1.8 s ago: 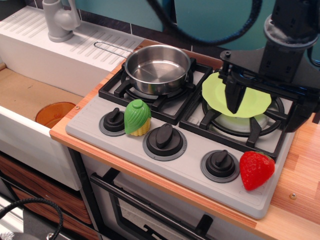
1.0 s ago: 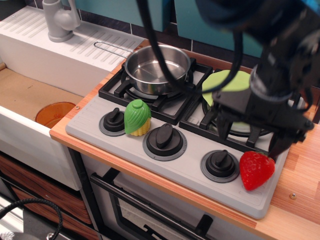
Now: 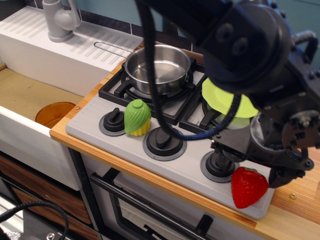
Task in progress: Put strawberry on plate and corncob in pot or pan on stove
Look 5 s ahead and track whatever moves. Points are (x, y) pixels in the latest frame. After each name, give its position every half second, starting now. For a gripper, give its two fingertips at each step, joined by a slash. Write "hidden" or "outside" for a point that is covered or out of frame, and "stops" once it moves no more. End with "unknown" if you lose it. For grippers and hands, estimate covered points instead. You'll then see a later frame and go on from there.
red toy strawberry: (249, 187) (249, 187) (254, 190) (255, 193) (265, 141) (255, 100) (246, 91) (245, 91) (242, 98) stops
black robot gripper: (224, 170)/(273, 187) (226, 175)/(275, 193) (234, 182)/(277, 196) (235, 184)/(279, 198) (245, 135)/(289, 147) (237, 97)/(276, 107) (229, 88)/(266, 98) (228, 89)/(264, 99) (221, 96)/(262, 108) (213, 77)/(255, 92) (192, 72)/(232, 88)

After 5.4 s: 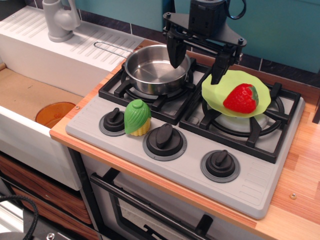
green and yellow toy corncob: (138, 118) (138, 118) (138, 118) (138, 118) (138, 118) (139, 118) (144, 103) (163, 63) (175, 42) (170, 46) (163, 56)
black robot gripper: (175, 67)/(214, 84) (158, 67)/(197, 86) (136, 77)/(173, 97) (122, 97)/(161, 115) (121, 108)/(160, 124) (122, 110)/(158, 125) (130, 97)/(162, 109) (148, 59)/(181, 69) (162, 39)/(191, 49) (157, 44)/(185, 54) (151, 49)/(181, 61)

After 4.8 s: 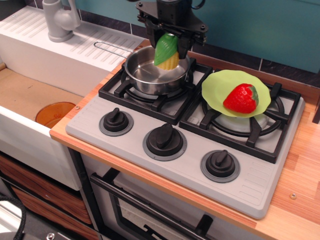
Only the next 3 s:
green and yellow toy corncob: (166, 52) (158, 63) (157, 65) stops
black robot gripper: (154, 49)/(182, 58) (145, 51)/(179, 64) (153, 41)/(190, 56) (171, 53)/(212, 68) (189, 65)/(234, 80) (198, 67)/(243, 81) (198, 67)/(245, 80)

